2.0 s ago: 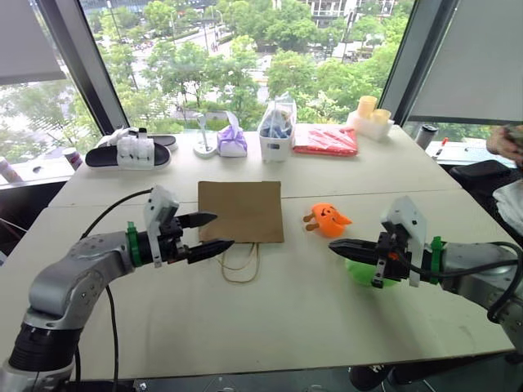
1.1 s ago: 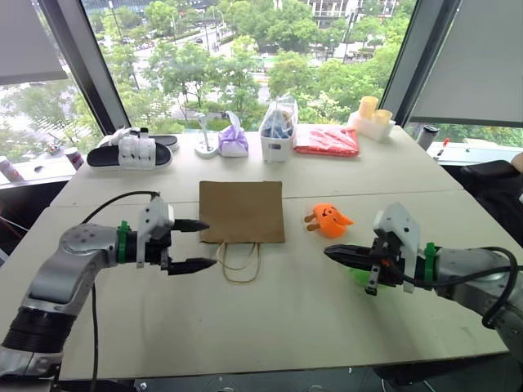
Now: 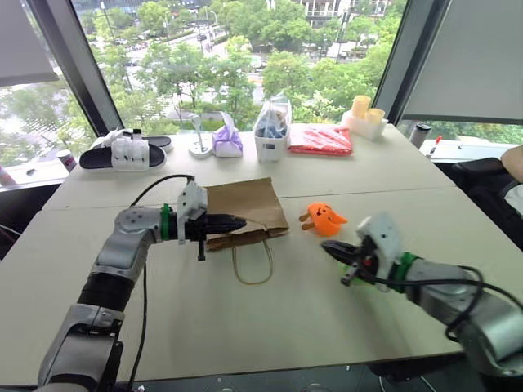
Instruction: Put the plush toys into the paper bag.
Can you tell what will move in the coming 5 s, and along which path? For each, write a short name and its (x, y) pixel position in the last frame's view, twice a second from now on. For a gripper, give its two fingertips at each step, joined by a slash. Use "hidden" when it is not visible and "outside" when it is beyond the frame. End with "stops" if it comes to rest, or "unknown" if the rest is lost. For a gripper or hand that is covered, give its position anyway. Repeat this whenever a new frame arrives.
brown paper bag: (243, 214) (244, 217) (237, 209) (238, 217) (245, 218) (247, 217) (246, 218) (241, 220) (237, 225) (236, 230) (235, 230)
green plush toy: (367, 263) (367, 263) (367, 263) (367, 263) (367, 263) (369, 258) (335, 243) (261, 227) (240, 229) (240, 237) (240, 238)
left gripper: (246, 220)/(246, 224) (258, 206)/(258, 209) (234, 123)/(235, 127) (247, 168)/(248, 171) (257, 178)/(258, 181) (257, 175)/(258, 178) (257, 171)/(258, 174) (261, 169)/(262, 172) (261, 170)/(262, 173) (254, 167)/(255, 171) (254, 168)/(255, 171)
right gripper: (321, 246)/(323, 243) (255, 232)/(257, 229) (248, 234)/(250, 232) (263, 231)/(266, 229) (329, 255)/(357, 231) (351, 270)/(377, 252) (326, 250)/(337, 239) (248, 236)/(259, 222) (237, 235)/(250, 214) (279, 237)/(296, 210) (310, 228)/(328, 210)

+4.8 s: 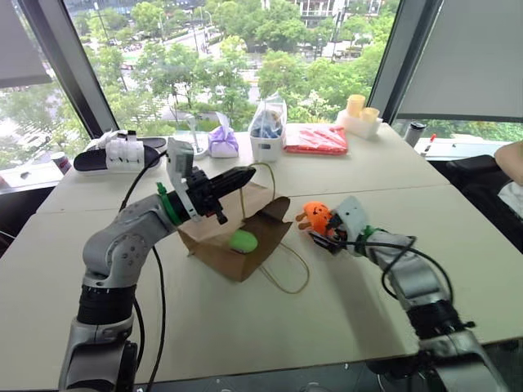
brown paper bag: (235, 230) (236, 230) (236, 229) (235, 229) (233, 228) (234, 230) (235, 232) (238, 229) (275, 207) stops
orange plush toy: (319, 218) (318, 211) (302, 215) (278, 228) hidden hidden (257, 225) (259, 222) hidden hidden hidden
left gripper: (254, 168)/(255, 171) (253, 168)/(254, 171) (254, 166)/(255, 170) (260, 165)/(261, 169) (263, 170)/(264, 173) (261, 169)/(262, 172) (260, 168)/(261, 171) (257, 165)/(258, 168) (247, 159)/(248, 162) (241, 176)/(253, 180) (234, 191)/(250, 201)
right gripper: (308, 233)/(329, 212) (312, 221)/(325, 207) (299, 222)/(307, 211) (261, 231)/(269, 218) (238, 233)/(253, 213) (266, 254)/(285, 232) (287, 265)/(309, 246) (296, 244)/(298, 241) (303, 174)/(305, 171) (302, 182)/(306, 178) (317, 190)/(319, 187)

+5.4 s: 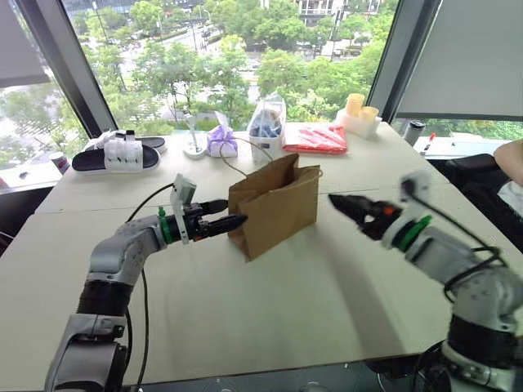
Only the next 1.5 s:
brown paper bag: (275, 206) (277, 206) (279, 206) (299, 198)
left gripper: (229, 203)/(248, 217) (236, 204)/(256, 218) (248, 201)/(264, 210) (265, 194)/(268, 197)
right gripper: (328, 197)/(329, 194) (282, 215)/(285, 212) (298, 212)/(300, 210) (397, 213)/(399, 211)

